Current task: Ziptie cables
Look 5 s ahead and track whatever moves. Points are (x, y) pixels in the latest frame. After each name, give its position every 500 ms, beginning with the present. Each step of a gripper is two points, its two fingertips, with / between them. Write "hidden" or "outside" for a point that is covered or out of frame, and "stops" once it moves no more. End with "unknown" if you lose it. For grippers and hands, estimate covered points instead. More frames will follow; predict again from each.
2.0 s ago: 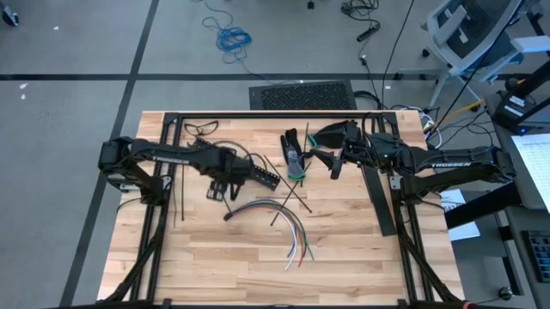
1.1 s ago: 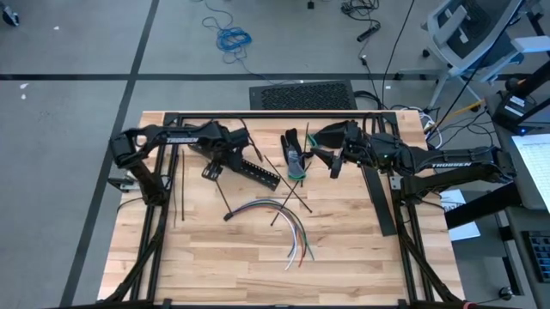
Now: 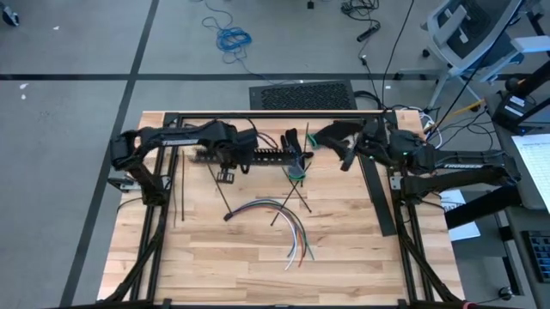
black slotted cable duct: (246, 157) (258, 224) (236, 242) (240, 225) (253, 202) (258, 211) (270, 218) (264, 229) stops
multicolored wire bundle: (278, 223) (278, 223) (278, 223) (285, 209) (293, 192) (294, 191) (301, 195) stops
short black zip tie: (218, 186) (218, 186) (218, 186) (222, 178) (228, 167) (230, 168) (231, 180) stops
long black zip tie: (290, 194) (290, 194) (290, 194) (298, 183) (308, 169) stops
robot's left gripper: (232, 166)/(232, 166) (242, 235)/(242, 235) (221, 253)/(221, 253) (230, 237)/(230, 237) (245, 211)/(245, 211) (246, 221)/(246, 221) (257, 224)/(257, 224) (253, 238)/(253, 238) (255, 238)/(255, 239) (254, 237)/(253, 245) (257, 227)/(254, 237)

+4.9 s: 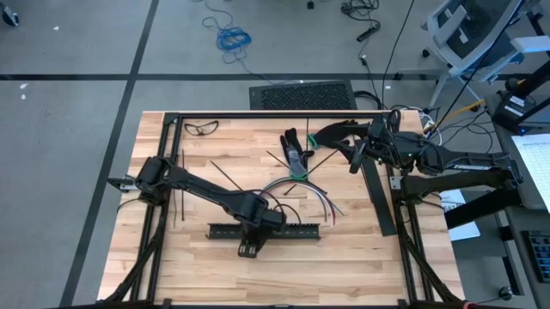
robot's left gripper: (256, 232)/(254, 242) (270, 189)/(272, 199) (256, 194)/(262, 201) (247, 199)/(255, 205) (249, 201)/(256, 206) (251, 203)/(253, 205) (264, 199)/(264, 199) (262, 195)/(263, 198) (253, 199)/(263, 207) (255, 202)/(267, 209) (254, 206)/(264, 212)
robot's right gripper: (334, 141)/(342, 128) (334, 141)/(342, 128) (334, 141)/(343, 128) (333, 144)/(341, 130) (333, 144)/(341, 130) (333, 144)/(341, 129) (342, 137)/(351, 123) stops

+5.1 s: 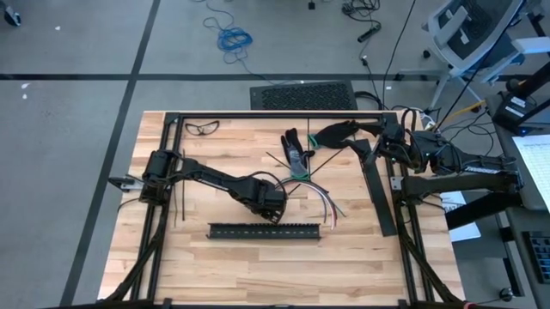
black slotted cable duct: (264, 231) (264, 231) (264, 231) (264, 231) (264, 231) (260, 231) (251, 230) stops
multicolored wire bundle: (302, 196) (311, 201) (320, 206) (331, 212) (338, 223) (332, 229) (327, 230) (323, 229) (315, 230) stops
short black zip tie: hidden hidden hidden hidden (316, 203) hidden (280, 197) (278, 196) (272, 194) stops
long black zip tie: (297, 172) (298, 172) (299, 173) (300, 173) (297, 172) (300, 172) (314, 176) (318, 182) (310, 182) stops
long black zip tie: (315, 172) (317, 171) (319, 171) (320, 171) (320, 171) (304, 168) (265, 160) (249, 157) stops
robot's left gripper: (256, 209)/(263, 213) (260, 204)/(262, 206) (267, 198)/(268, 199) (294, 211)/(293, 213) (311, 221)/(311, 223) (288, 230)/(287, 232) (273, 228)/(273, 230) (271, 224)/(271, 226) (257, 223)/(257, 225) stops
robot's right gripper: (345, 139)/(354, 124) (346, 139)/(354, 125) (345, 139)/(354, 125) (345, 138)/(354, 125) (343, 138)/(353, 125) (343, 140)/(353, 127) (343, 141)/(353, 128) (344, 139)/(354, 126) (342, 142)/(352, 129) (333, 183)/(339, 171) (316, 210)/(321, 197)

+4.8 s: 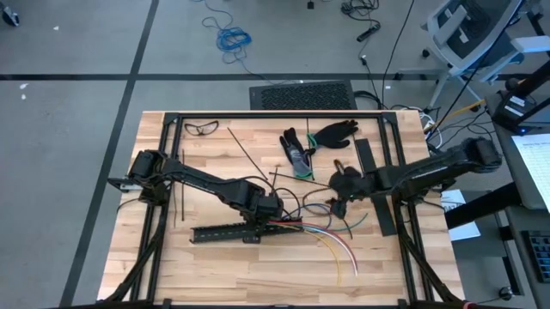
multicolored wire bundle: (312, 231) (312, 230) (312, 229) (312, 231) (313, 233) (313, 234) (311, 237) (309, 239) (307, 240) stops
short black zip tie: (271, 192) (271, 192) (271, 191) (271, 191) (271, 190) (272, 190) (268, 195) (265, 199) (261, 198) (258, 196) (256, 195)
long black zip tie: (306, 181) (306, 181) (306, 181) (306, 181) (306, 181) (306, 180) (305, 181) (301, 181) (290, 178) (285, 177) (285, 177)
robot's left gripper: (260, 221)/(260, 223) (260, 219)/(260, 221) (261, 217)/(260, 219) (261, 217)/(260, 219) (262, 216)/(261, 218) (261, 214)/(261, 216) (259, 217)/(259, 219) (259, 228)/(259, 230) (255, 228)/(255, 230) (253, 227)/(254, 229) (250, 227)/(250, 229)
robot's right gripper: (326, 201)/(331, 189) (315, 210)/(320, 194) (310, 212)/(315, 195) (311, 206)/(314, 199) (317, 210)/(317, 210) (319, 212)/(319, 212) (319, 220)/(319, 219) (319, 220)/(319, 220) (320, 224)/(321, 221) (312, 229)/(313, 216) (304, 234)/(303, 222)

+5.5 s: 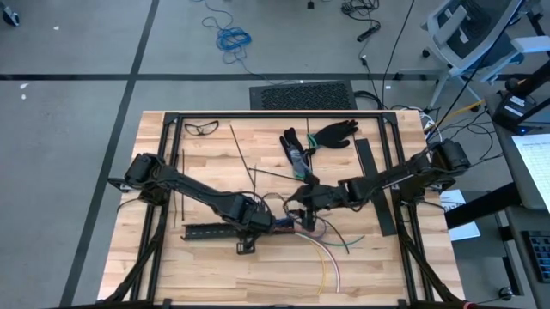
multicolored wire bundle: (302, 239) (303, 240) (303, 239) (303, 239) (303, 239) (300, 239) (296, 241) (294, 242) stops
short black zip tie: (254, 193) (260, 197) (261, 197) (263, 196) (265, 193) (260, 192) (249, 201) (243, 195) stops
robot's left gripper: (249, 230)/(249, 232) (250, 229)/(250, 231) (251, 226)/(251, 228) (252, 224)/(251, 226) (256, 219)/(256, 221) (251, 216)/(251, 218) (244, 228)/(244, 230) stops
robot's right gripper: (287, 210)/(289, 199) (285, 220)/(286, 211) (287, 205)/(288, 197) (292, 209)/(292, 209) (294, 217)/(294, 217) (295, 218)/(295, 218) (295, 219)/(295, 219) (297, 223)/(297, 223) (303, 234)/(303, 234) (305, 213)/(305, 213) (299, 202)/(299, 202)

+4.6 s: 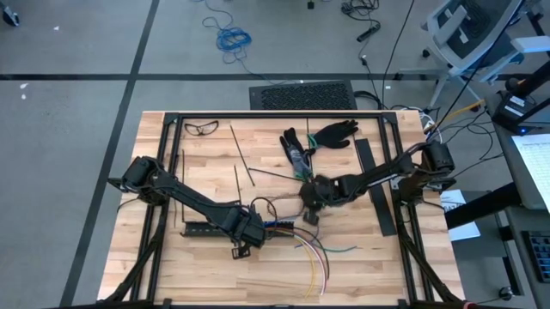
black slotted cable duct: (238, 229) (238, 229) (238, 229) (238, 229) (238, 229) (238, 229) (238, 229) (236, 228) (235, 228) (244, 222) (246, 221)
robot's left gripper: (241, 230)/(241, 232) (241, 231)/(241, 232) (241, 230)/(241, 232) (241, 230)/(241, 232) (241, 230)/(241, 232) (241, 230)/(241, 232) (241, 230)/(241, 231) (238, 229)/(239, 231) (238, 229)/(239, 230) (249, 222)/(249, 223) (251, 219)/(251, 221)
robot's right gripper: (304, 203)/(304, 203) (298, 209)/(298, 209) (310, 243)/(310, 243) (320, 260)/(320, 260) (311, 208)/(311, 208) (308, 235)/(308, 235) (308, 256)/(308, 256) (339, 286)/(339, 286) (285, 237)/(285, 237) (288, 233)/(288, 233) (282, 238)/(282, 238)

